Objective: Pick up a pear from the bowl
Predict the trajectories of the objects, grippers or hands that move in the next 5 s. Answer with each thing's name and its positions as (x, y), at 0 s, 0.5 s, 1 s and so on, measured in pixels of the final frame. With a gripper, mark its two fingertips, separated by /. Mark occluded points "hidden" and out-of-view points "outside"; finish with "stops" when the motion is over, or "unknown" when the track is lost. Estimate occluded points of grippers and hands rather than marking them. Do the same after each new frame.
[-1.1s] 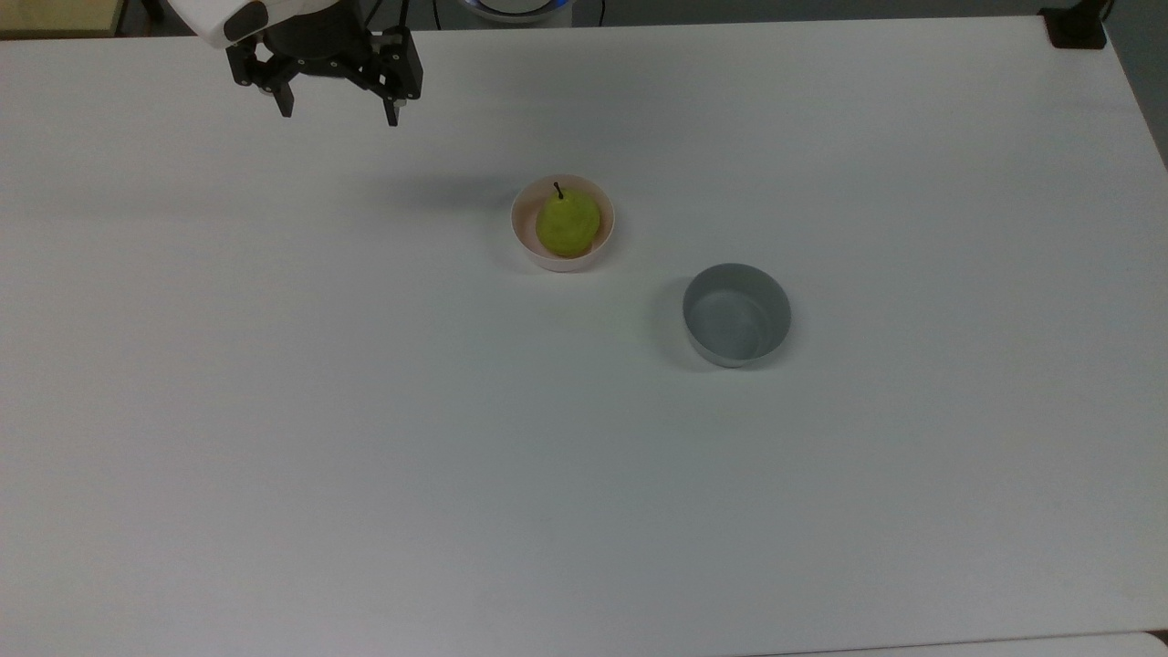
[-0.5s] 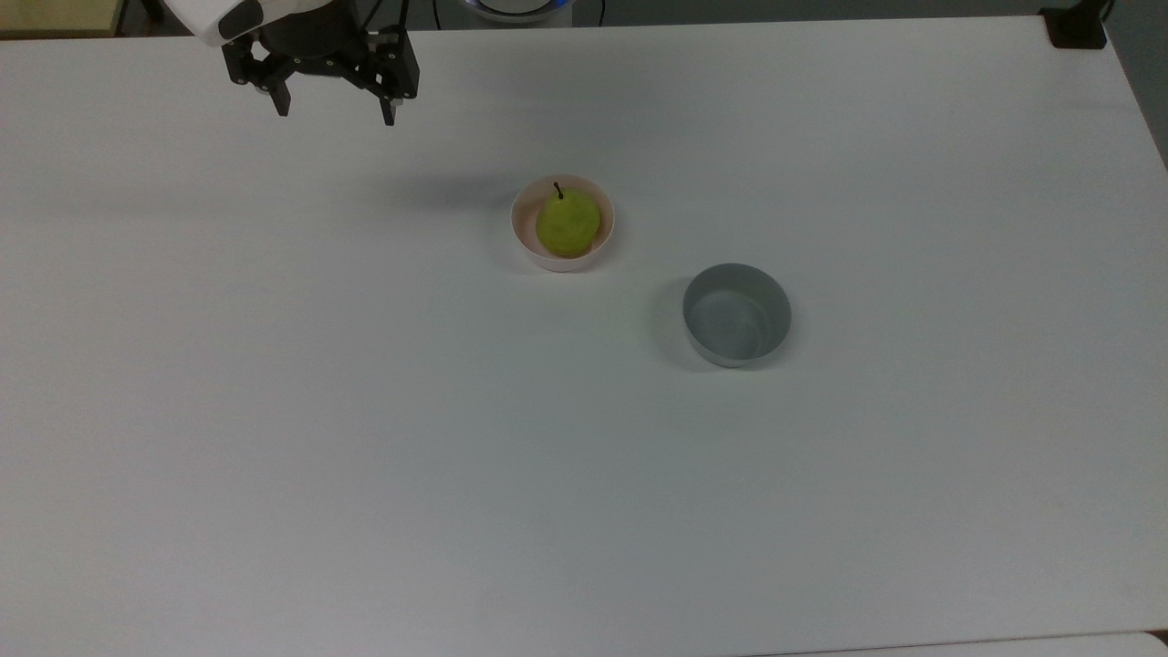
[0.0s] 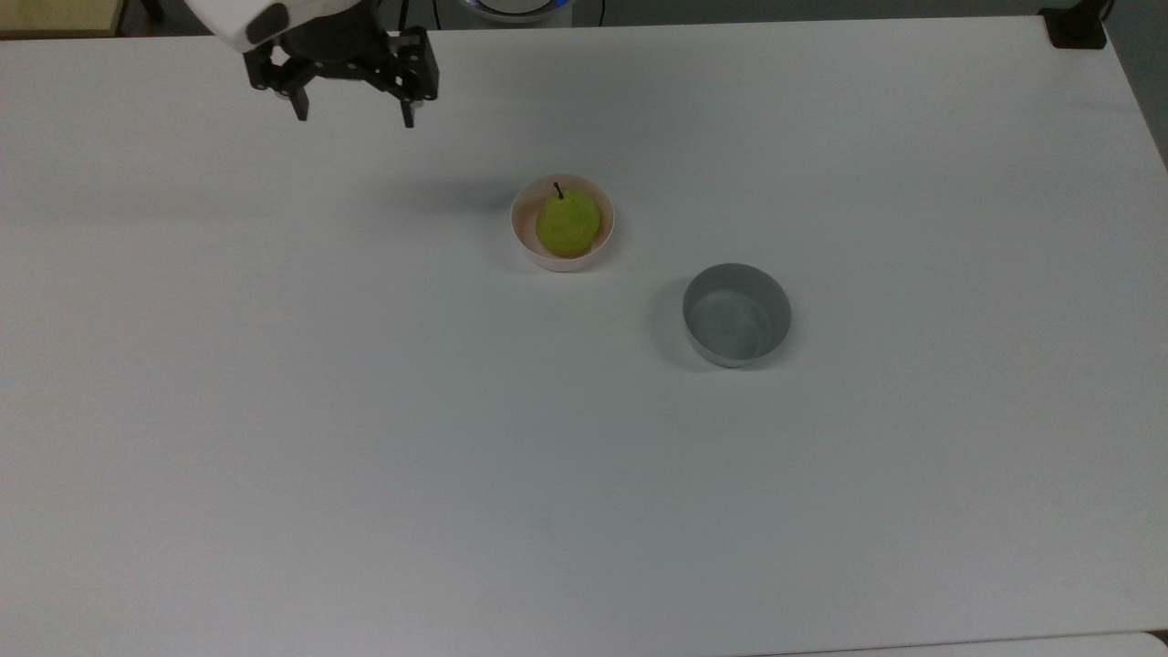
green pear: (568, 223) (568, 223) (568, 223) (568, 223) (568, 223) (568, 223) (568, 223) (566, 174) (444, 166) (400, 210) (405, 241)
gripper: (314, 113)/(409, 120) (450, 135)/(544, 126) (505, 137)/(594, 122) (527, 169)/(606, 151) (519, 201)/(591, 183) (524, 220)/(592, 202) (535, 223)/(590, 208) (535, 181)/(594, 164) (414, 159)/(481, 150) (359, 195)/(425, 189) (368, 236)/(444, 227)

